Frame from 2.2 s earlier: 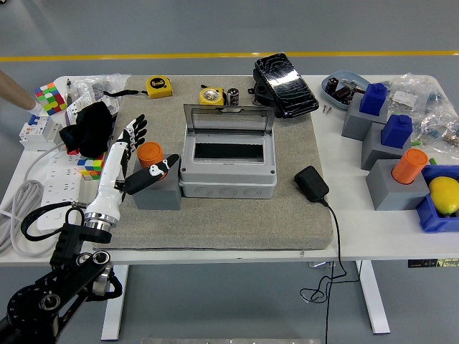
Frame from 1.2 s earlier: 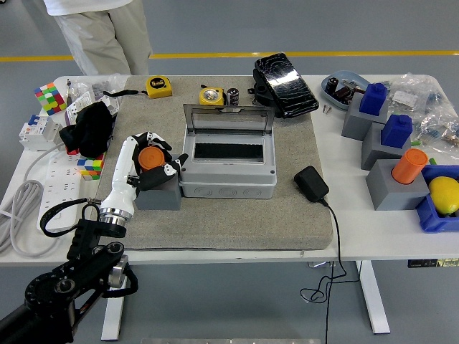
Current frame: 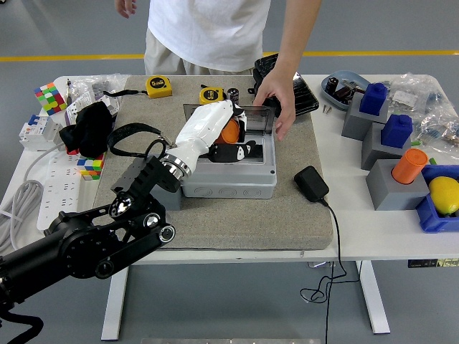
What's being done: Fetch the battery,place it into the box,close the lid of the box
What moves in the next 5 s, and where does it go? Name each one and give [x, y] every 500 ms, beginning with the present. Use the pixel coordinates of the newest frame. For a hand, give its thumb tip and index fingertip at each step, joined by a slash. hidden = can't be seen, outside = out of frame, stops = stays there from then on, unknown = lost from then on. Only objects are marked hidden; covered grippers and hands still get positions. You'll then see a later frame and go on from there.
orange cylindrical battery: [227, 137] [239, 139] hidden hidden [223, 152] stops
white and black robot hand: [255, 143]/[245, 123] [258, 150]/[257, 124] [262, 157]/[268, 123] [269, 156]/[280, 114] [282, 131]/[285, 82] [266, 126]/[249, 77] [268, 149]/[254, 101] [273, 165]/[259, 117] [279, 147]/[263, 100] [271, 141]/[256, 99] [271, 154]/[257, 114]
human hand on the left: [135, 7]/[133, 14] [151, 11]/[148, 18] [154, 15]/[151, 22] [154, 17]/[151, 24] [153, 18]/[149, 25] [151, 19]/[148, 26] [151, 24]/[147, 31] [150, 27]/[147, 33] stops
human hand on the right: [255, 107]/[278, 139] [258, 115]/[275, 141] [259, 115]/[275, 140] [257, 116]/[276, 141] [254, 120]/[277, 145] [258, 121]/[276, 150] stops

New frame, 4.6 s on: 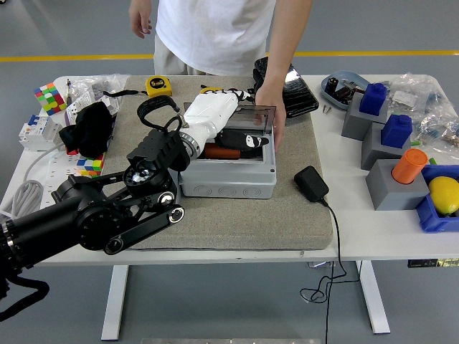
tinted transparent box lid: [229, 118] [229, 125] [229, 134] [229, 145] stops
white and black robot hand: [268, 140]/[255, 100] [271, 158]/[257, 118] [274, 173]/[259, 133] [275, 170]/[260, 132] [250, 120]/[231, 85] [180, 87]/[161, 68] [136, 83]/[118, 74] [146, 94]/[128, 86] [140, 97]/[123, 88] [136, 99]/[119, 90] [136, 99]/[120, 89]
human hand on the left: [151, 28]/[148, 35] [149, 29]/[146, 36] [148, 29]/[145, 36] [147, 23]/[143, 31] [138, 28]/[143, 39] outside outside outside outside outside outside

